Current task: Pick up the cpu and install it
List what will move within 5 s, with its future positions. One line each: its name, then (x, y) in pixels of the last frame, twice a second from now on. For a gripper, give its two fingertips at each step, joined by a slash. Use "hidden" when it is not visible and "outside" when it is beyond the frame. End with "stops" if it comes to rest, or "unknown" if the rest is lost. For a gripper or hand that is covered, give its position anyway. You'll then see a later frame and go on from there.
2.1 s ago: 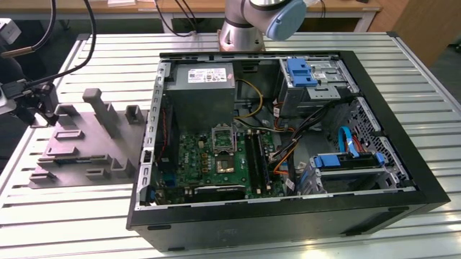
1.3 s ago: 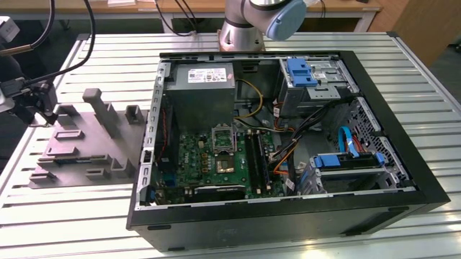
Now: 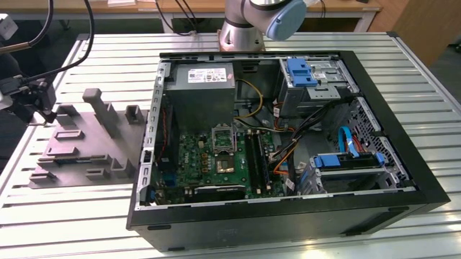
thin square CPU chip: (37, 124) (36, 124) (35, 123) (34, 122) (33, 122) (32, 121) (31, 120) (31, 119) (30, 118) (29, 117) (27, 116)
gripper: (53, 123)/(34, 124) (53, 123)/(34, 123) (52, 122)/(33, 123) (51, 121)/(32, 122) (51, 120)/(31, 121) (50, 120)/(31, 120) (49, 119)/(30, 119) (49, 118)/(29, 119) (48, 117)/(28, 118) stops

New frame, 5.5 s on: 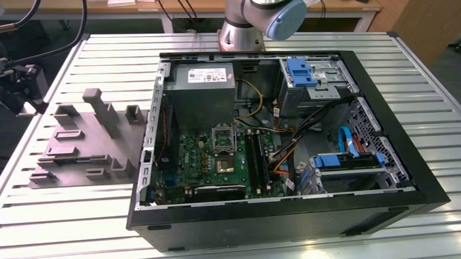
thin square CPU chip: (26, 114) (25, 113) (24, 113) (24, 112) (23, 112) (22, 110) (21, 109) stops
gripper: (45, 114)/(25, 114) (43, 113)/(23, 113) (43, 112)/(23, 112) (42, 111)/(22, 111) (41, 110)/(21, 111) (40, 109)/(20, 110) (40, 108)/(19, 109) stops

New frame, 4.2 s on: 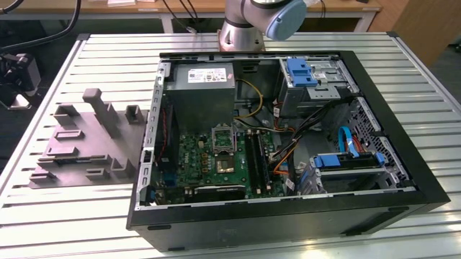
thin square CPU chip: (19, 108) (18, 108) (18, 107) (18, 107) (17, 106) (16, 104) (14, 103) (13, 102) (12, 101) stops
gripper: (38, 107)/(17, 107) (37, 106)/(16, 106) (37, 106)/(16, 106) (37, 106)/(16, 106) (36, 105)/(15, 105) (35, 104)/(14, 104) (34, 102)/(13, 103) (32, 101)/(11, 101) stops

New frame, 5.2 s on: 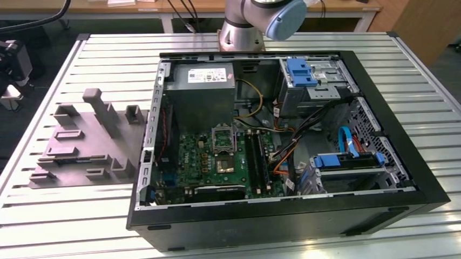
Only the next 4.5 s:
thin square CPU chip: (10, 98) (9, 96) (7, 93) (6, 91) (4, 89) (3, 87) (2, 86) (1, 84) (0, 82) hidden
gripper: (30, 98)/(8, 98) (28, 96)/(6, 96) (26, 94)/(4, 94) (24, 92)/(2, 92) (23, 90)/(1, 91) (21, 88)/outside (19, 86)/outside (18, 85)/outside (16, 83)/outside (14, 81)/outside

